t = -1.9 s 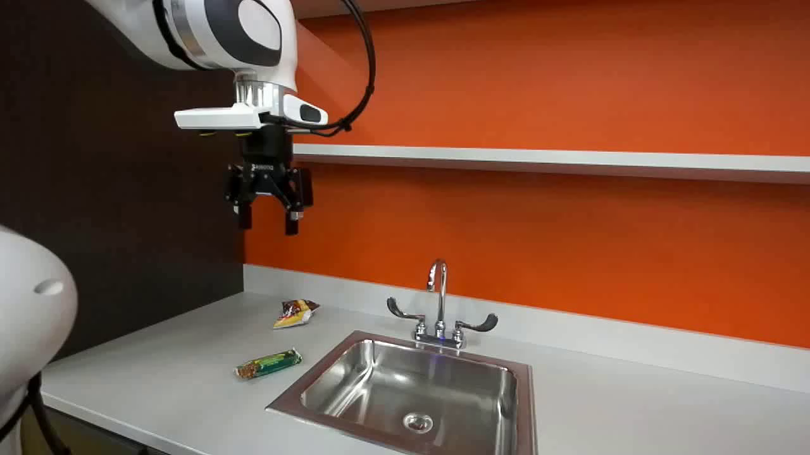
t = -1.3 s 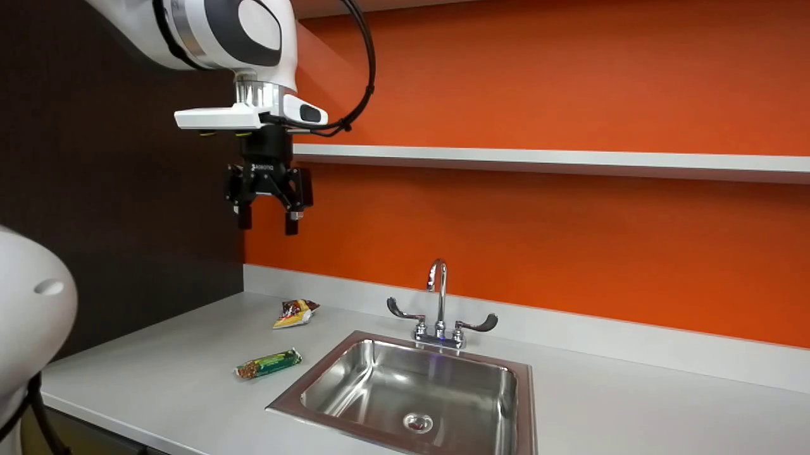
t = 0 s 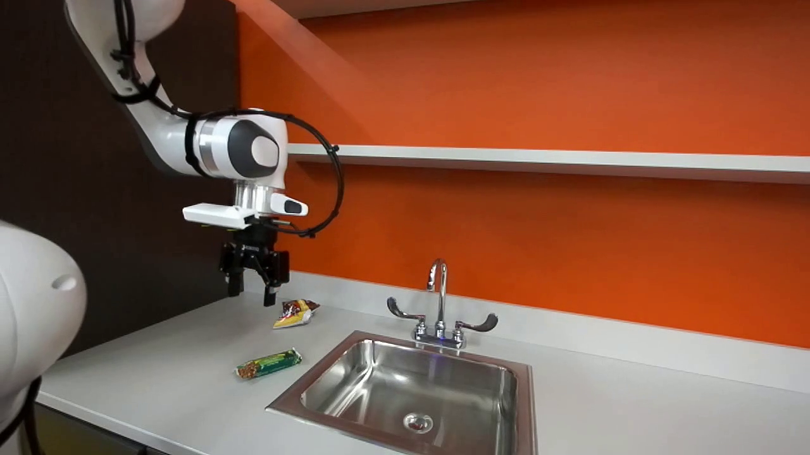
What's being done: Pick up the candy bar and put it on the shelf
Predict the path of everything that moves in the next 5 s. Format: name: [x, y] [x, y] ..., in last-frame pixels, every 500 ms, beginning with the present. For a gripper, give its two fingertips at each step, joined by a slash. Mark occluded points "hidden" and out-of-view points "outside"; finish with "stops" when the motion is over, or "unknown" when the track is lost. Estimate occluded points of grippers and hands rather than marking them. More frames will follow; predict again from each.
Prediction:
green candy bar: [268, 365] [268, 365] [268, 365] [268, 365] [268, 365] [268, 365] [268, 365] [269, 366] [270, 359] [270, 341] [268, 312]
gripper: [270, 304]/[235, 296] [274, 325]/[243, 316] [279, 343]/[251, 332] [277, 359]/[253, 346] [276, 364]/[256, 351] [277, 367]/[260, 353] [278, 368]/[263, 354] [274, 372]/[266, 364] [274, 371]/[267, 365] [281, 351]/[270, 346] [278, 322]/[264, 320]

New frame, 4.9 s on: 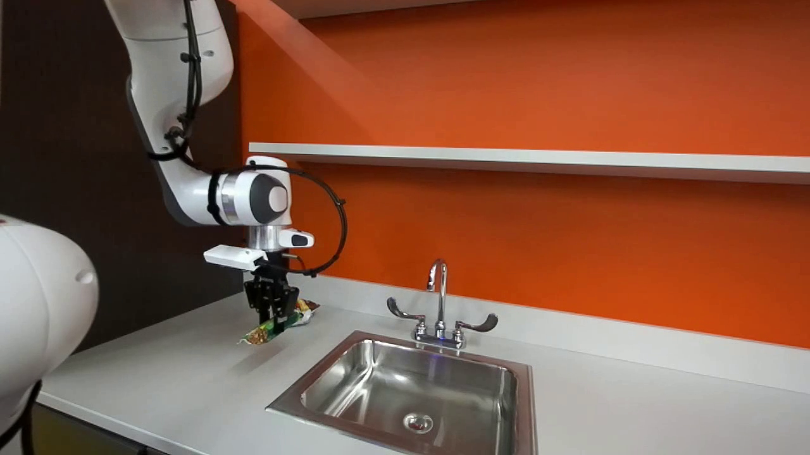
green candy bar: [271, 327] [262, 269] [265, 192] [280, 149] [296, 118] [312, 123] [319, 129] [324, 136] stops
gripper: [280, 333]/[266, 330] [274, 274]/[258, 273] [276, 195]/[259, 195] [290, 139]/[273, 140] [306, 118]/[290, 120] [323, 125]/[308, 128] [328, 132]/[314, 134] [332, 138]/[319, 140] [338, 139]/[318, 142] [342, 132]/[313, 137] [334, 114]/[304, 119]

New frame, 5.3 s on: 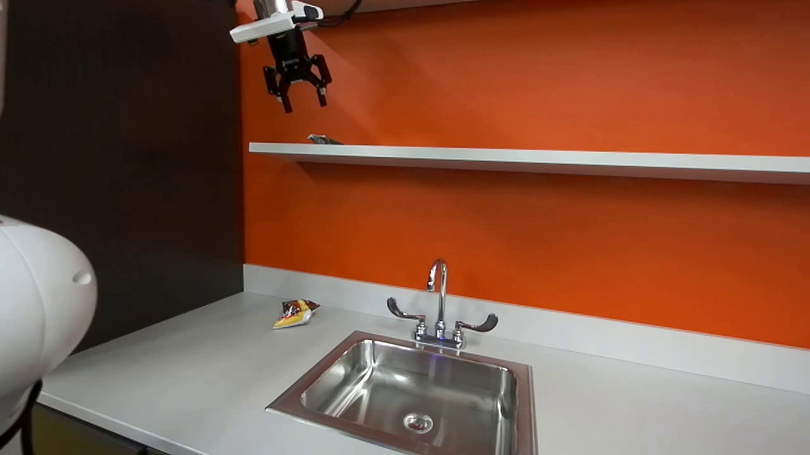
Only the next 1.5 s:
gripper: [324, 106]/[292, 112] [310, 124]/[273, 129] [301, 175]/[262, 179] [293, 230]/[251, 232]

